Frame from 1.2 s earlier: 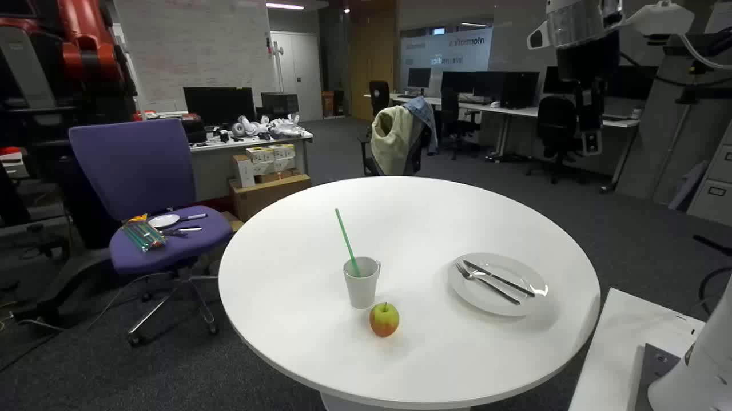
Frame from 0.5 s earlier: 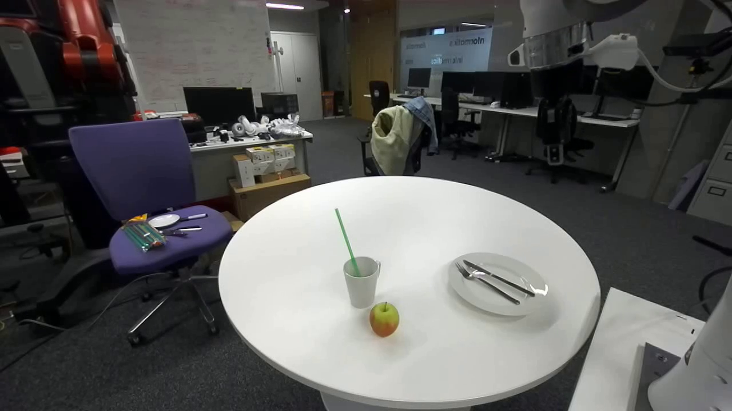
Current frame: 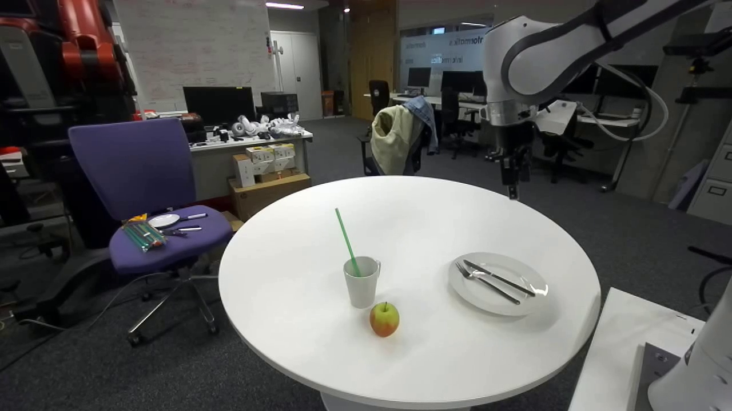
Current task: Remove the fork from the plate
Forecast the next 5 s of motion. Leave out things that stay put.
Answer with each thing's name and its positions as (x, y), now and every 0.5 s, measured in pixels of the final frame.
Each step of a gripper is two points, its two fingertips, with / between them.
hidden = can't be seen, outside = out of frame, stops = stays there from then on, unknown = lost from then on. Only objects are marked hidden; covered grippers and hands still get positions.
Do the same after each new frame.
black robot gripper: (514, 200)/(523, 182) (509, 205)/(520, 190) (509, 228)/(520, 211) (492, 270)/(507, 254) (472, 277)/(496, 263) (470, 280)/(492, 265) (467, 283)/(488, 268) (464, 286)/(484, 271) (465, 290)/(485, 275) (473, 287)/(480, 282) (474, 281)/(479, 277)

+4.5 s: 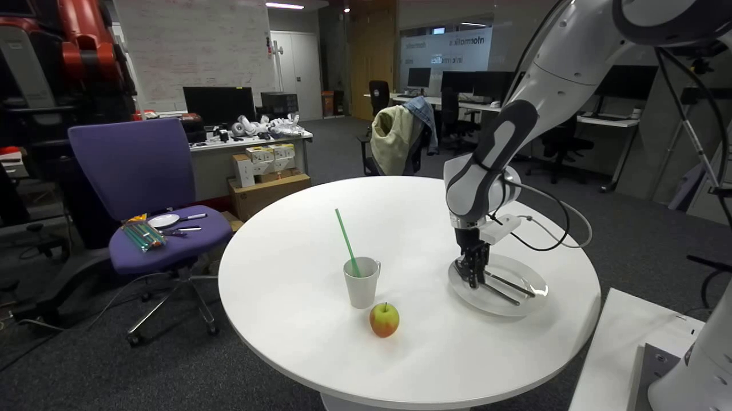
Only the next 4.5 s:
metal fork: (486, 284) (485, 280) (484, 275) (488, 261) (495, 242) (500, 226) (493, 228) (488, 231) stops
black robot gripper: (474, 287)/(479, 282) (474, 280)/(479, 277) (474, 274)/(479, 272) (480, 260)/(484, 258) (488, 241)/(492, 239) (494, 226)/(497, 224) (486, 228)/(489, 226) (481, 232)/(483, 230) (477, 235)/(481, 233) (473, 236)/(480, 227)

